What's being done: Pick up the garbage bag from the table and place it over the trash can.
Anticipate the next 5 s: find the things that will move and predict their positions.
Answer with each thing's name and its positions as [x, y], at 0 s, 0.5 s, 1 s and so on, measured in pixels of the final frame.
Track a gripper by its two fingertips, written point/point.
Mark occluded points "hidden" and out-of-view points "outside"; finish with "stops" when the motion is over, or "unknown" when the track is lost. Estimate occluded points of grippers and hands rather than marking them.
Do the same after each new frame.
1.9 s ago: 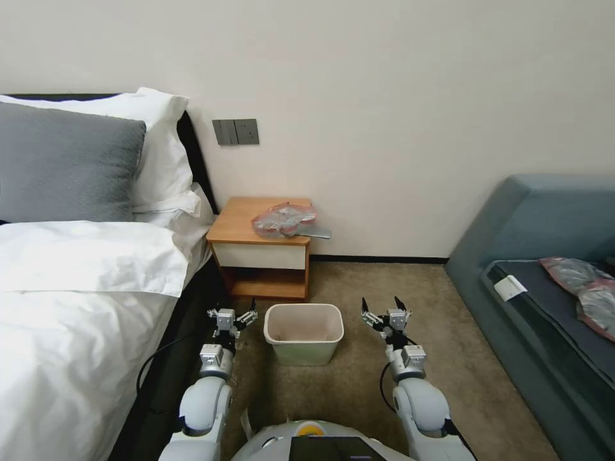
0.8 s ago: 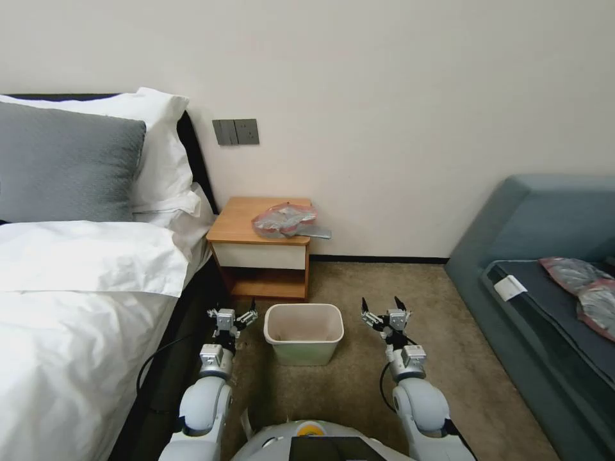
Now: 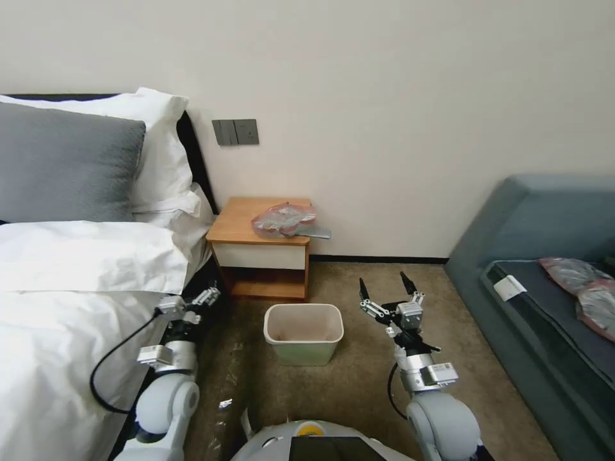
gray garbage bag with red rim: [287, 221] [287, 221] [287, 221] [287, 221] [287, 221] [287, 221] [286, 221] [284, 224] [275, 248] [272, 285] [274, 303]
robot's left gripper: [178, 277]/[214, 271] [204, 295]/[237, 291] [210, 288]/[243, 285] [213, 285]/[244, 281] [211, 289]/[242, 284] [209, 288]/[241, 283] [208, 288]/[240, 284] [200, 288]/[232, 282] [173, 277]/[207, 266] stops
robot's right gripper: [400, 274]/[361, 280] [384, 247]/[349, 262] [359, 235]/[339, 257] [334, 220]/[322, 243] [325, 218]/[318, 240] [323, 225]/[320, 235] [320, 230]/[320, 230] [323, 229]/[323, 229] [313, 253]/[313, 253] [312, 287]/[312, 287] [311, 313]/[311, 314]

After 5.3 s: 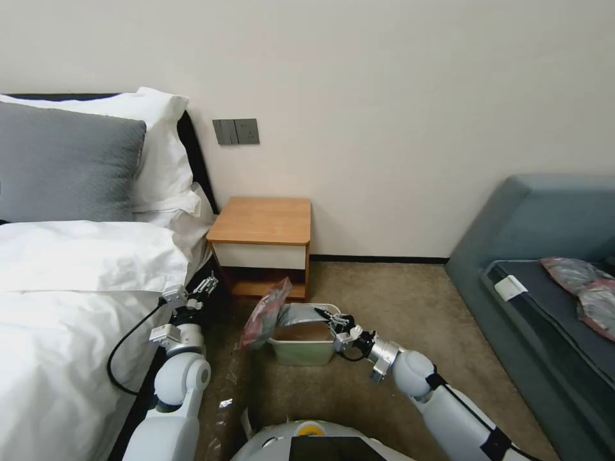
gray garbage bag with red rim: [276, 313] [278, 317] [282, 321] stops
robot's left gripper: [176, 274]/[209, 263] [180, 274]/[212, 263] [212, 279]/[243, 276] [247, 299]/[274, 304] [255, 290]/[282, 294] [264, 315]/[286, 313] [257, 316]/[280, 313] [247, 315]/[272, 311] [255, 315]/[276, 313] [254, 321]/[278, 319] [254, 321]/[274, 319]
robot's right gripper: [316, 311]/[316, 311] [322, 310]/[319, 322] [343, 299]/[335, 326] [344, 291]/[334, 319] [345, 289]/[333, 317] [344, 290]/[332, 318] [344, 285]/[328, 313] [362, 279]/[341, 306] [366, 279]/[343, 306] [374, 278]/[348, 304] [376, 276]/[350, 302]

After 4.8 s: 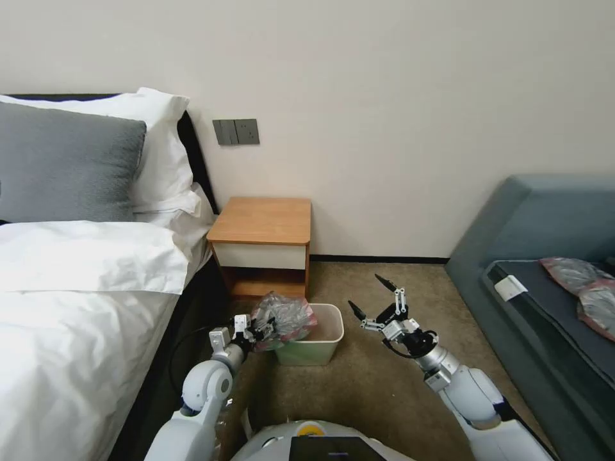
gray garbage bag with red rim: [283, 320] [282, 321] [283, 323] [281, 317] [274, 299] [277, 295] [280, 300] [279, 299] [279, 298] [282, 298] [291, 297]
pale green trash can: [304, 333] [304, 333] [304, 337] [302, 329] [294, 302] [296, 300] [301, 304] stops
robot's left gripper: [256, 319]/[274, 317] [254, 322]/[274, 320] [267, 322]/[273, 321] [266, 321]/[269, 321] [253, 289]/[256, 289] [257, 285]/[260, 285] [259, 289]/[263, 289] stops
robot's right gripper: [376, 276]/[349, 303] [375, 276]/[349, 302] [375, 276]/[349, 302] [375, 273]/[348, 300] [348, 263]/[313, 285] [314, 281]/[285, 298] [313, 282]/[286, 296] [307, 288]/[290, 298] [300, 293]/[297, 295] [303, 285]/[303, 285] [331, 270]/[330, 270]

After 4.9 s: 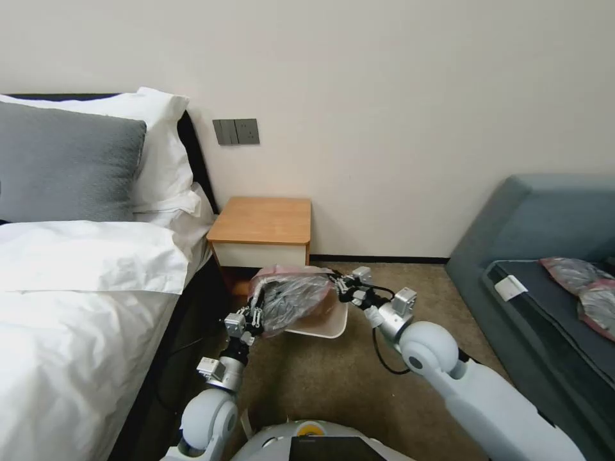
gray garbage bag with red rim: [290, 297] [297, 298] [292, 294] [291, 280] [294, 273] [297, 271] [298, 272] [300, 273] [300, 275] stops
pale green trash can: [302, 305] [301, 303] [294, 297] [288, 290] [290, 284] [292, 282] [294, 283] [295, 283] [295, 282] [295, 281] [293, 276]
robot's left gripper: [260, 291]/[263, 291] [259, 287]/[263, 287] [251, 280]/[254, 280] [246, 278]/[248, 278] [246, 277]/[249, 277] [252, 271]/[255, 270] [254, 269]/[257, 269] [254, 268]/[257, 268] [254, 267]/[257, 267] stops
robot's right gripper: [325, 269]/[325, 269] [343, 269]/[343, 269] [355, 269]/[341, 278] [365, 255]/[336, 274] [356, 242]/[319, 270] [323, 266]/[313, 307] [325, 263]/[319, 301] [313, 273]/[311, 298] [316, 287]/[316, 292] [314, 294]/[314, 294] [318, 320]/[318, 320]

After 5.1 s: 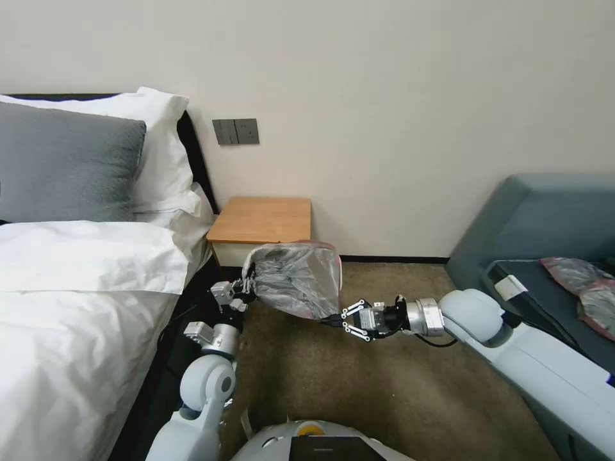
robot's right gripper: [321, 323]/[321, 323] [327, 311]/[327, 312] [339, 305]/[343, 331] [349, 248]/[321, 279] [355, 242]/[332, 260] [350, 245]/[321, 268] [341, 252]/[327, 262] [335, 256]/[334, 256] [345, 248]/[345, 248] [347, 257]/[347, 257] [346, 261]/[346, 261]

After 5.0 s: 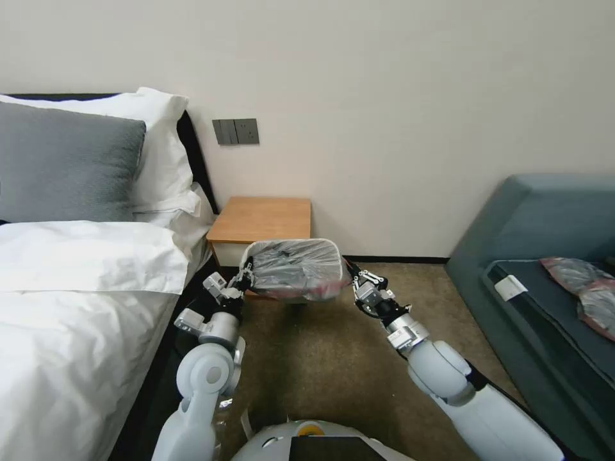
gray garbage bag with red rim: [296, 270] [304, 269] [307, 270] [297, 267] [294, 274] [292, 282] [289, 289] [291, 290] [292, 291] [295, 298] [299, 311]
pale green trash can: [292, 271] [302, 272] [305, 271] [295, 268] [293, 274] [291, 281] [289, 287] [291, 288] [292, 289] [295, 299] [299, 314]
robot's left gripper: [247, 258]/[249, 257] [256, 260]/[258, 258] [260, 260]/[261, 257] [252, 263]/[254, 261] [245, 273]/[247, 272] [250, 267]/[253, 266] [252, 267]/[255, 267] [263, 271]/[266, 271] [259, 271]/[262, 271] [255, 278]/[258, 277] [261, 297]/[263, 296]
robot's right gripper: [346, 261]/[346, 261] [347, 264]/[347, 264] [349, 267]/[349, 267] [357, 266]/[346, 277] [386, 235]/[353, 260] [322, 257]/[310, 273] [296, 280]/[296, 280] [279, 290]/[279, 290] [280, 291]/[280, 291] [307, 281]/[307, 281] [342, 242]/[327, 251]

